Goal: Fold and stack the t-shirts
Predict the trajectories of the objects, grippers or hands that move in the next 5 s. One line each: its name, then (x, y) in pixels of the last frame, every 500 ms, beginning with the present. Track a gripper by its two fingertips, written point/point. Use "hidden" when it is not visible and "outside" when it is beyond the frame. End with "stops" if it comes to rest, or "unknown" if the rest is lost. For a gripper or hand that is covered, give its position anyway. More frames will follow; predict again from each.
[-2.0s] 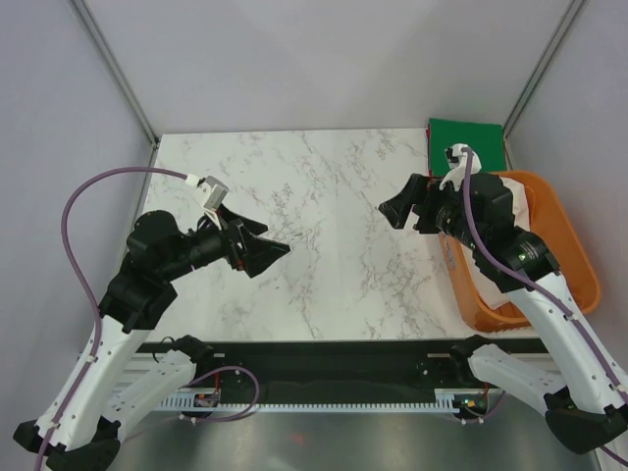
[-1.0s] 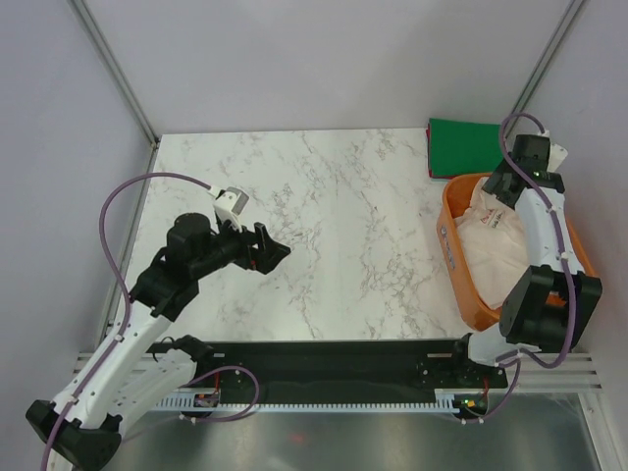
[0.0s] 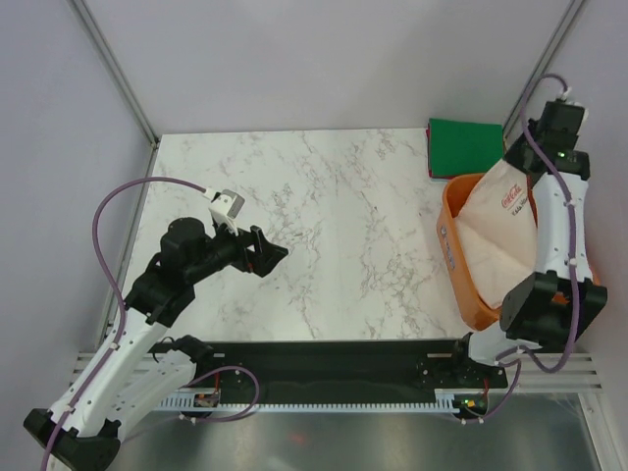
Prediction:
white t-shirt with red Coca-Cola print: (502, 237) (466, 94) (372, 213) (357, 257) (355, 257) (355, 257) (355, 257) (351, 253) (335, 240) (341, 247) (334, 244)
robot's left gripper: (261, 237)/(286, 249) (257, 234)/(283, 246) (247, 238)/(275, 243) (272, 265)/(296, 263) (290, 288)/(312, 287) (294, 289)/(309, 288) (292, 276)/(310, 275) (296, 282)/(301, 282) (265, 202)/(265, 202) (219, 222)/(219, 222) (198, 236)/(198, 236)
robot's right gripper: (510, 156)/(510, 156) outside (352, 153)/(352, 153) (381, 189)/(391, 190) (375, 236)/(389, 235) (374, 264)/(388, 262) (369, 299)/(386, 294) (376, 299)/(384, 297) (382, 208)/(382, 208) (403, 155)/(403, 155) (319, 153)/(320, 152)

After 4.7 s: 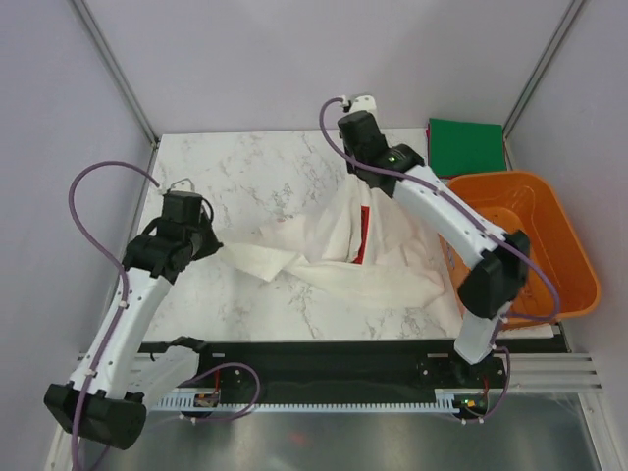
white t-shirt with red Coca-Cola print: (347, 249) (323, 240) (318, 237) (318, 237) (318, 237) (318, 237) (319, 237) (307, 220) (280, 181) (272, 159) (264, 138)
robot's left gripper: (214, 242)/(214, 242) (198, 230)/(198, 230) (216, 254)/(216, 254) (217, 255)/(217, 255) (219, 253)/(219, 253) (220, 252)/(220, 252) (221, 251)/(221, 251) (204, 199)/(204, 199) (137, 167)/(137, 167) (166, 192)/(166, 192) (169, 74)/(169, 74)
robot's right gripper: (358, 156)/(358, 156) (315, 159)/(329, 156) (385, 171)/(400, 178) (396, 223)/(403, 227) (398, 230)/(406, 236) (405, 238)/(413, 244) (408, 241)/(408, 241) (416, 196)/(416, 196) (500, 149)/(500, 149) (459, 152)/(459, 152) (390, 54)/(390, 54)

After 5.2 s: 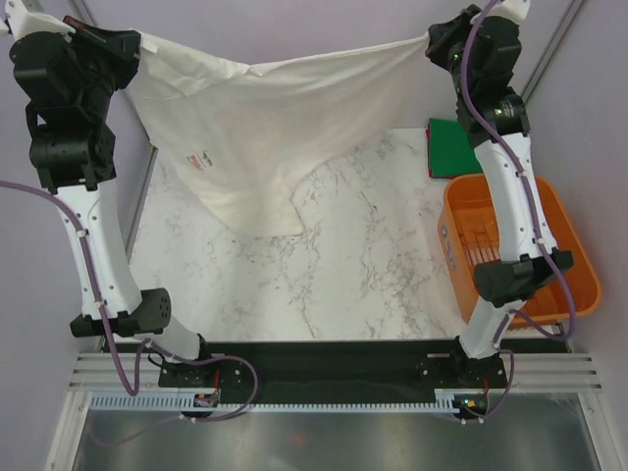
white t-shirt with red Coca-Cola print: (260, 128) (282, 171) (304, 215) (282, 222) (281, 223) (288, 220) (254, 85) (284, 169) (295, 218) stops
robot's left gripper: (136, 32)/(136, 32) (188, 203)/(188, 203) (186, 242)/(186, 242) (89, 181)/(89, 181) (102, 187)/(102, 187) (164, 51)/(164, 51) outside (188, 191)/(188, 191) (193, 256)/(193, 256) (188, 251)/(188, 251) (195, 227)/(195, 227)
robot's right gripper: (431, 27)/(431, 27) (429, 153)/(429, 153) (428, 230)/(428, 230) (483, 146)/(483, 146) (513, 168)/(513, 168) (399, 73)/(399, 73) (444, 21)/(444, 21) (417, 167)/(417, 167) (417, 248)/(417, 248) (419, 254)/(419, 254) (417, 244)/(417, 244)

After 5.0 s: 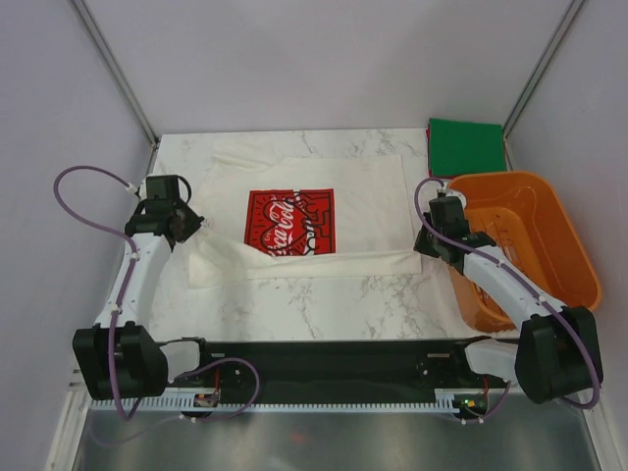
robot's left gripper: (196, 225)/(196, 225) (200, 219)/(200, 219) (206, 215)/(206, 215) (208, 211)/(208, 211) (194, 209)/(210, 201) (204, 249)/(216, 239) (192, 277)/(203, 261) (195, 280)/(202, 268) (193, 273)/(193, 273) (183, 260)/(192, 249) (213, 247)/(222, 236)
robot's right gripper: (417, 244)/(417, 244) (418, 242)/(418, 242) (419, 242)/(419, 242) (420, 243)/(420, 243) (413, 228)/(417, 229) (400, 243)/(404, 243) (399, 254)/(403, 255) (403, 262)/(406, 263) (408, 263)/(410, 263) (408, 264)/(413, 264) (396, 250)/(402, 250)

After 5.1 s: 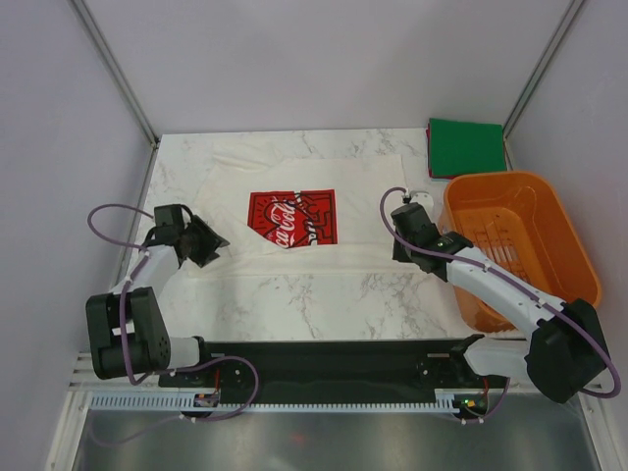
robot's left gripper: (218, 253)/(227, 242) (229, 254)/(235, 247) (234, 249)/(234, 249) (244, 225)/(244, 225) (254, 213)/(254, 213) (254, 200)/(254, 200) (263, 197)/(263, 197) (254, 201)/(266, 198) (213, 252)/(222, 245) (195, 273)/(203, 265) (184, 254)/(192, 245)
robot's right gripper: (396, 250)/(402, 250) (395, 248)/(401, 248) (395, 249)/(401, 249) (394, 250)/(401, 250) (394, 250)/(400, 250) (394, 250)/(401, 250) (395, 249)/(401, 249) (396, 248)/(402, 248) (389, 252)/(396, 252) (390, 258)/(396, 259) (397, 263)/(403, 264)

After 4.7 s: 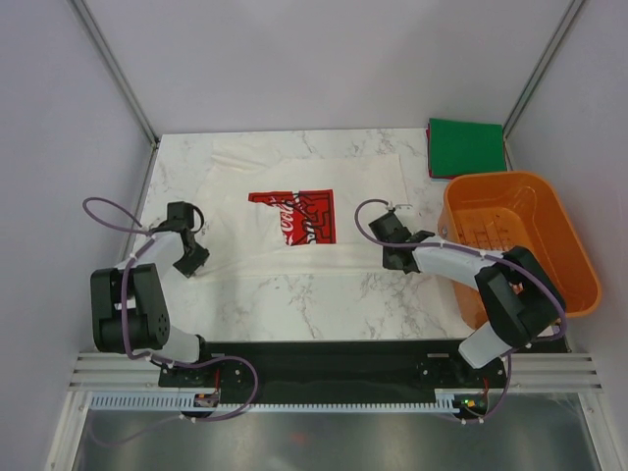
robot's left gripper: (192, 272)/(200, 264) (190, 233)/(199, 223) (201, 268)/(210, 259) (193, 268)/(202, 258) (177, 267)/(187, 256) (189, 184)/(201, 173) (202, 153)/(215, 143) (221, 153)/(233, 144) (237, 152)/(240, 150) (229, 148)/(229, 148) (225, 148)/(225, 148)
robot's right gripper: (393, 262)/(399, 262) (389, 253)/(396, 254) (387, 258)/(393, 258) (386, 267)/(392, 267) (385, 281)/(391, 281) (376, 196)/(389, 196) (376, 165)/(388, 165) (394, 170)/(405, 170) (399, 170)/(406, 171) (401, 169)/(401, 169) (401, 167)/(401, 167)

